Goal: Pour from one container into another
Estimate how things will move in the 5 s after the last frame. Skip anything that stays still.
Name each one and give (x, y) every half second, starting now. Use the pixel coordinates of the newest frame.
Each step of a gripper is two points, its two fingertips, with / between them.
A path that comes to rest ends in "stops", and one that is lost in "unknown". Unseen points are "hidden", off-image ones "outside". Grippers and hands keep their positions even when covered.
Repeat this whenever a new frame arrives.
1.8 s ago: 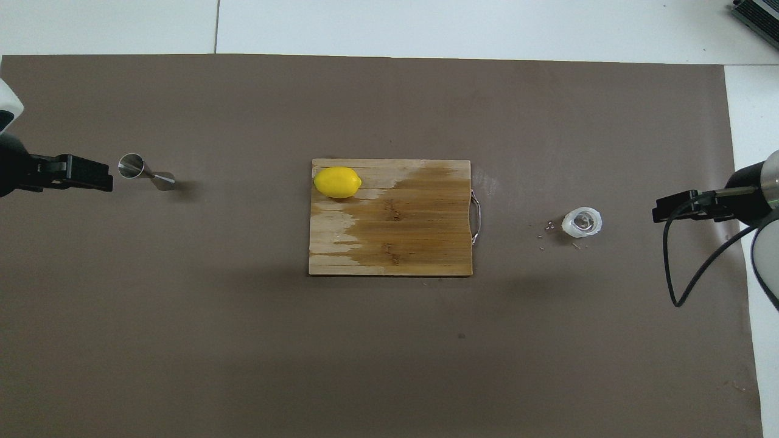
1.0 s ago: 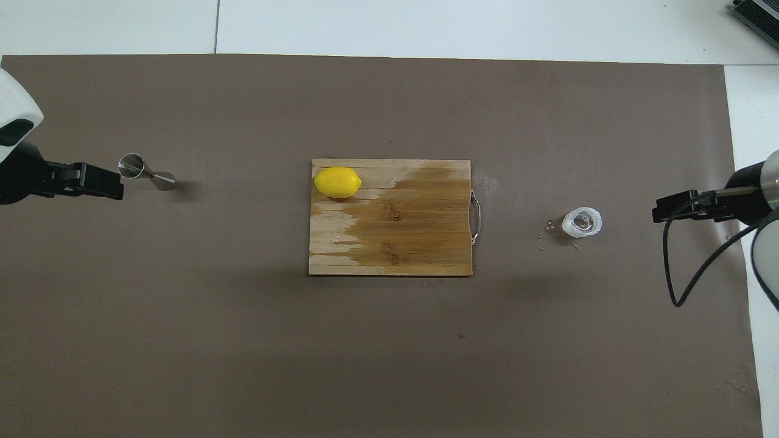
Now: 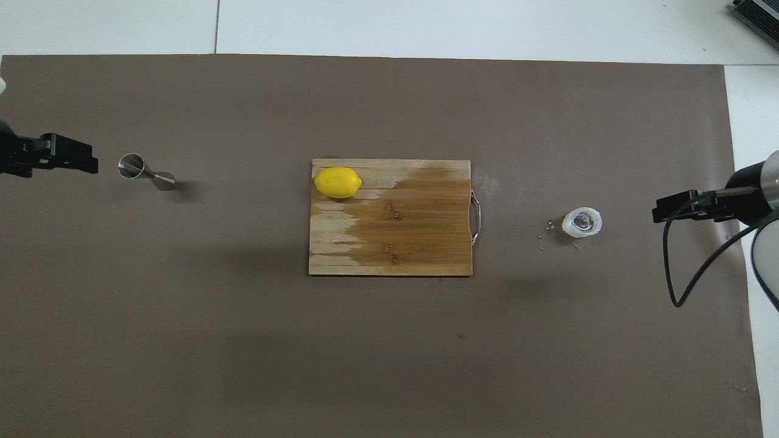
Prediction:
steel jigger: (145, 172) (145, 172) (145, 172) (145, 172) (145, 172) (145, 172) (145, 172) (145, 172) (145, 171) (146, 152) (271, 135)
robot's left gripper: (81, 143)/(23, 151) (86, 122)/(47, 152) (81, 130)/(58, 168) (92, 144)/(87, 188) (106, 156)/(112, 199) (117, 162)/(129, 201) (135, 160)/(149, 198) (143, 157)/(156, 189) (146, 163)/(151, 173) (165, 143)/(170, 154) (287, 133)/(293, 144)

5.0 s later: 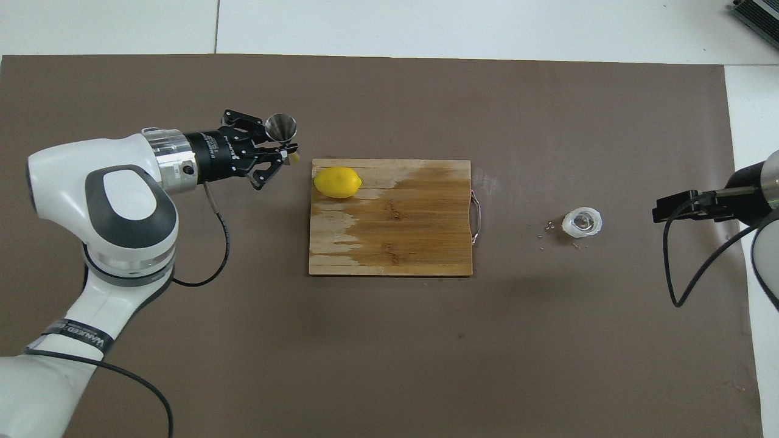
steel jigger: (284, 134) (342, 142) (362, 149) (393, 186) (415, 213) (405, 223) stops
robot's left gripper: (295, 133)/(301, 144) (368, 149)/(375, 160) (399, 180)/(407, 190) (404, 202)/(411, 211) (410, 208)/(415, 218) (394, 194)/(415, 231) (387, 190)/(405, 232) (385, 199)/(391, 243) (385, 205)/(381, 247) (367, 209)/(343, 246) (306, 192)/(264, 219)
robot's right gripper: (715, 214)/(658, 215) (715, 214)/(658, 215) (715, 214)/(658, 215) (715, 214)/(658, 215) (715, 214)/(658, 215) (715, 214)/(658, 215) (715, 214)/(658, 215) (715, 217)/(658, 217) (718, 217)/(664, 230) (731, 193)/(695, 233) (671, 190)/(663, 235)

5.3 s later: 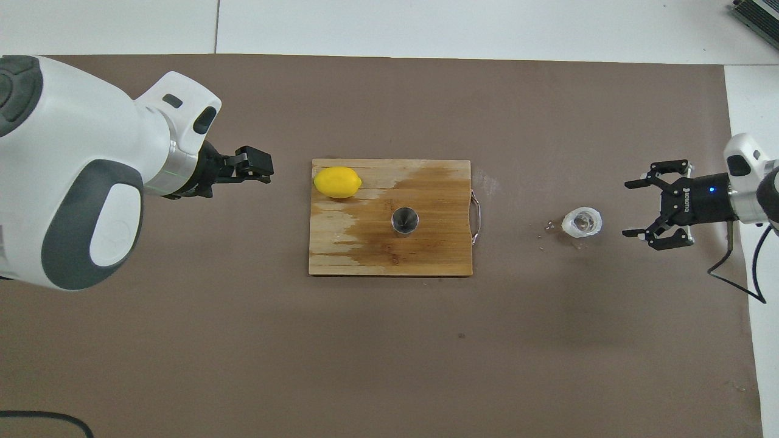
small clear glass: (582, 223) (582, 223) (582, 223) (582, 222) (581, 214) (567, 196) (535, 186) (482, 196) (428, 207) (422, 216) (421, 219)
robot's left gripper: (272, 176)/(221, 192) (195, 181)/(135, 185) (132, 178)/(66, 174) (103, 183)/(38, 184) (112, 185)/(48, 185) (112, 191)/(48, 191) stops
robot's right gripper: (630, 186)/(628, 231) (605, 196)/(604, 238) (583, 199)/(584, 240) (571, 202)/(571, 240) (568, 206)/(568, 228) (554, 185)/(554, 208) (502, 174)/(500, 199) (450, 189)/(449, 214) (431, 198)/(430, 223) stops

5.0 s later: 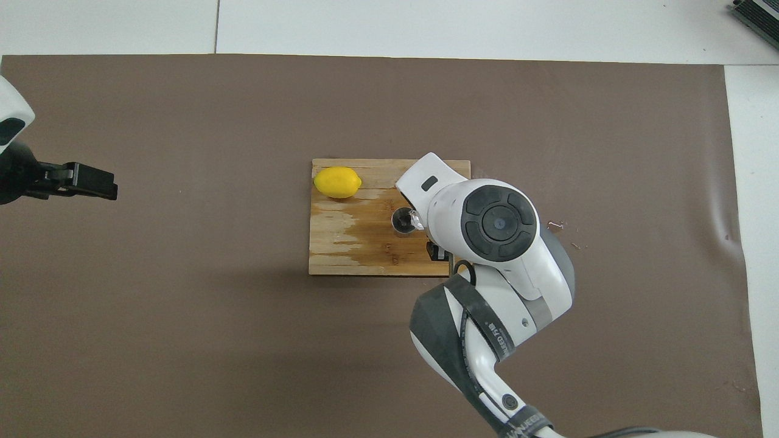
small clear glass: (421, 219) (424, 219) (430, 209) (467, 188) (517, 177) (539, 194) (561, 223) stops
robot's right gripper: (432, 200)/(431, 225) (436, 200)/(435, 226) (429, 198)/(427, 225) (460, 171)/(458, 199) (517, 171)/(514, 198) (553, 193)/(551, 217) (548, 214)/(548, 235) (553, 205)/(553, 247) (566, 194)/(563, 239) (557, 203)/(542, 242) (587, 218)/(551, 244)

